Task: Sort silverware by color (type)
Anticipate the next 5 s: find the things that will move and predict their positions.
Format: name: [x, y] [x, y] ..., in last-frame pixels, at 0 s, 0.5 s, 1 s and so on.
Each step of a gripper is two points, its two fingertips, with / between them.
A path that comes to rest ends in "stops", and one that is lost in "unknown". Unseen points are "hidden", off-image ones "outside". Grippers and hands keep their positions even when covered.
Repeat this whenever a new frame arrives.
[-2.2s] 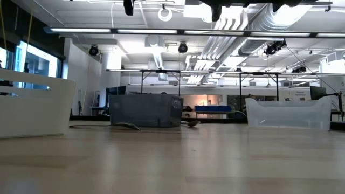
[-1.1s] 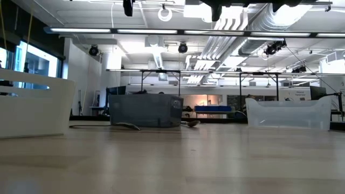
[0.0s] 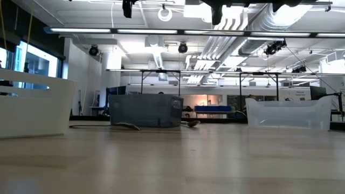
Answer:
robot's left gripper: outside outside [156, 6]/[156, 6] [155, 10]/[155, 10] stops
robot's right gripper: outside [192, 11]/[192, 11] [221, 61]/[221, 61] [240, 96]/[243, 97] [240, 110]/[245, 111] [241, 118]/[246, 119] [241, 119]/[245, 119] [241, 119]/[245, 120] [243, 127]/[247, 127] stops

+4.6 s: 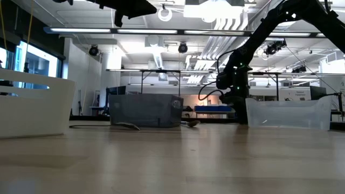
metal spoon: [246, 123] [246, 123] [246, 123] [246, 123] [246, 123] [236, 117] [207, 94] [210, 82] [213, 69] [207, 36] [200, 16]
robot's left gripper: [156, 10]/[156, 10] [156, 12]/[156, 12] [156, 12]/[156, 12] [156, 12]/[156, 12] [156, 12]/[156, 12] [156, 12]/[156, 12] [156, 9]/[156, 9] [156, 10]/[156, 10] [155, 10]/[155, 10] outside outside
robot's right gripper: [244, 127]/[246, 127] [243, 127]/[245, 127] [244, 127]/[245, 127] [244, 127]/[244, 127] [243, 124]/[243, 124] [231, 113]/[231, 113] [201, 90]/[201, 90] [188, 75]/[188, 75] [206, 67]/[206, 67] [199, 27]/[199, 27] [193, 5]/[193, 5]

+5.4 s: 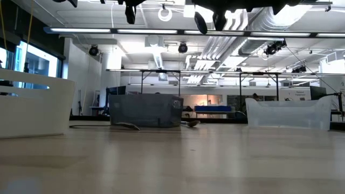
metal spoon: [198, 13] [198, 13] [198, 13] [198, 13] [198, 13] [198, 13] [200, 15] [210, 28] [230, 43] [268, 88] [289, 106]
robot's right gripper: [193, 1]/[193, 1] [193, 1]/[193, 1] [193, 1]/[193, 1] [193, 1]/[193, 1] [193, 1]/[193, 1] [193, 1]/[193, 1] [193, 1]/[193, 1] [208, 23]/[208, 23] [223, 40]/[223, 40] [260, 88]/[260, 88] [280, 105]/[280, 105]

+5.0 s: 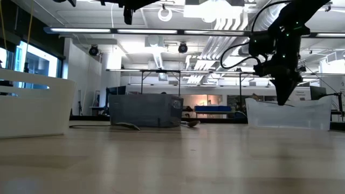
metal spoon: [289, 106] [288, 113] [288, 124] stops
robot's right gripper: [280, 105]/[280, 105] [279, 111]/[279, 111] [279, 125]/[279, 125] [278, 126]/[278, 126] [278, 126]/[280, 126] [273, 117]/[276, 117] [260, 80]/[263, 83] [231, 25]/[232, 32] [196, 5]/[196, 13] [190, 14]/[190, 14] [192, 16]/[192, 16]

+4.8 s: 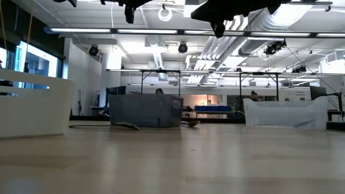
robot's left gripper: outside outside outside [158, 10]/[159, 8] [119, 63]/[121, 59] [112, 107]/[109, 106] [123, 112]/[116, 111] [118, 122]/[111, 123] [119, 120]/[113, 121] [114, 118]/[113, 118] [111, 127]/[110, 129]
robot's right gripper: [192, 17]/[192, 17] outside outside outside outside [188, 2]/[188, 2] [189, 9]/[189, 9] [189, 10]/[189, 10] [189, 10]/[189, 10] [190, 12]/[190, 12] [190, 13]/[190, 13]

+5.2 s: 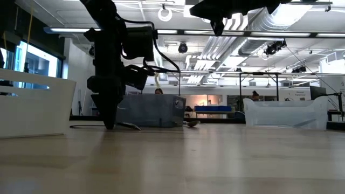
dark metal utensil: [107, 126] [107, 125] [107, 125] [134, 83] [161, 40] [170, 14] [165, 5] [162, 6] [163, 5] [170, 2] [179, 1]
robot's left gripper: [112, 128]/[111, 129] [112, 128]/[112, 128] [112, 126]/[112, 126] [135, 101]/[135, 101] [170, 32]/[170, 31] [182, 2]/[182, 2] [165, 6]/[165, 6] [164, 2]/[164, 2] outside outside outside
robot's right gripper: [190, 13]/[190, 13] [190, 13]/[190, 13] [190, 13]/[190, 13] [191, 14]/[191, 14] outside outside outside outside outside outside outside

